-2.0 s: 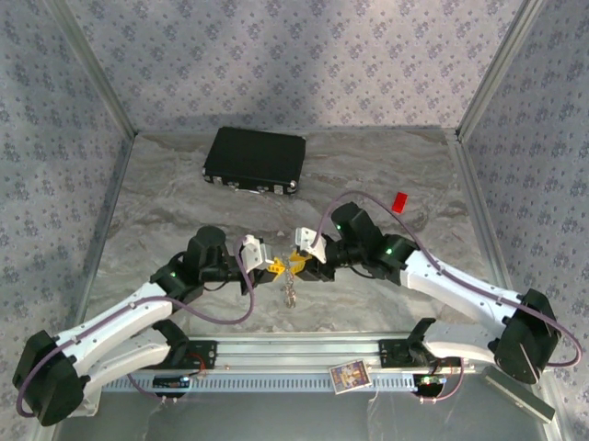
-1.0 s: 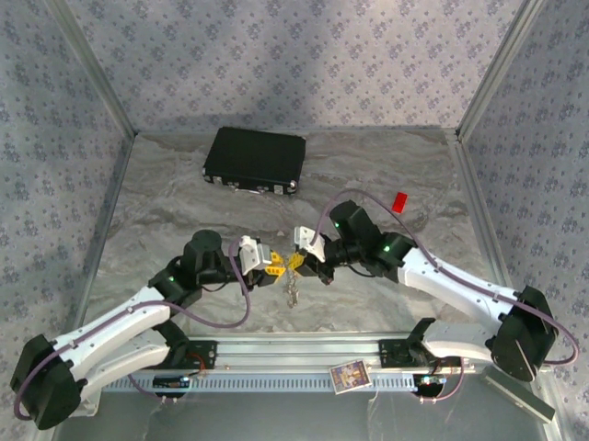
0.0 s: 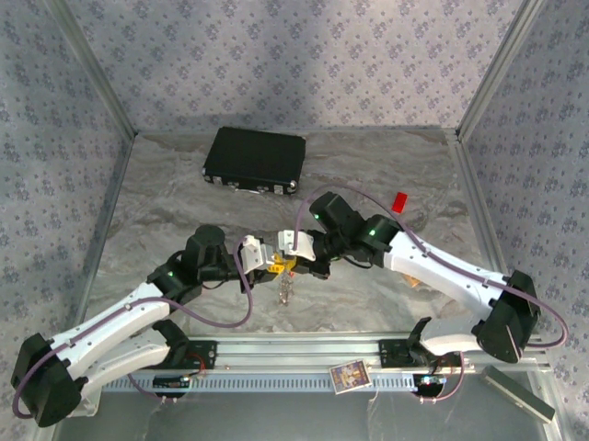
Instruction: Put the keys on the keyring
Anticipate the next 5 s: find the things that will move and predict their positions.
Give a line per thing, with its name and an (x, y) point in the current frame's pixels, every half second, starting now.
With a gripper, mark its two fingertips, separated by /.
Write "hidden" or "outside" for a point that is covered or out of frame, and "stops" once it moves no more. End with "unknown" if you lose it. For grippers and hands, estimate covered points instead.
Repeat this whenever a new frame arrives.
robot's right gripper: (288, 266)/(288, 266) (294, 266)/(294, 256) (294, 270)/(295, 260) (294, 265)/(294, 265) (293, 268)/(293, 267) (289, 268)/(290, 262) (290, 266)/(290, 266) (289, 269)/(289, 262) (290, 271)/(291, 261) (292, 269)/(292, 269) (290, 267)/(290, 266)

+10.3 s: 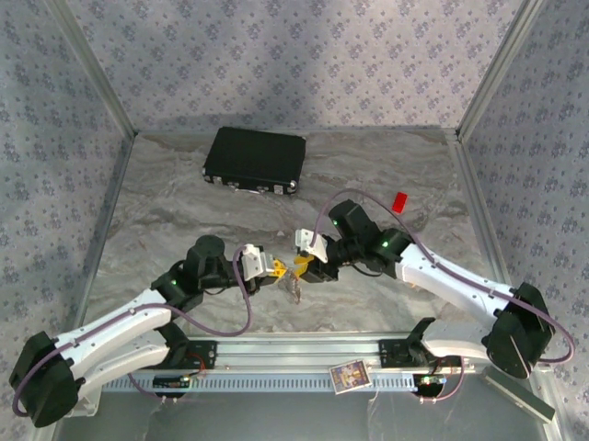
robot's right gripper: (296, 273)/(296, 263) (294, 268)/(294, 267) (292, 270)/(292, 269) (300, 272)/(301, 262) (296, 280)/(298, 269) (290, 277)/(293, 264) (288, 277)/(291, 261) (292, 271)/(295, 262) (292, 266)/(293, 263) (299, 264)/(299, 264) (307, 260)/(307, 260)

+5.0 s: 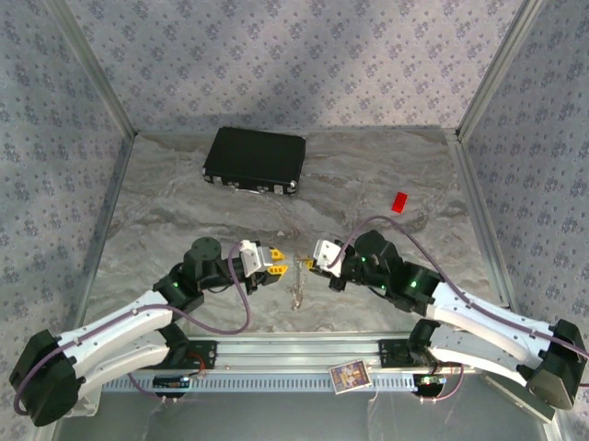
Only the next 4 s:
metal keyring plate with small rings: (297, 282) (290, 267) (249, 253) (255, 251) (275, 256) stops
key with green tag: hidden hidden (256, 239) (277, 246) hidden (295, 245) stops
robot's left gripper: (285, 258)/(287, 267) (248, 227)/(262, 242) (183, 208)/(209, 212) (192, 211)/(217, 214) (186, 213)/(211, 212) (180, 212)/(208, 211) (156, 214)/(191, 211) (162, 219)/(194, 215) (166, 211)/(197, 208)
robot's right gripper: (307, 260)/(307, 260) (300, 250)/(300, 250) (253, 231)/(254, 230) (292, 245)/(292, 244) (317, 259)/(317, 258) (327, 272)/(327, 260) (376, 214)/(391, 207) (393, 221)/(408, 219) (396, 210)/(414, 210)

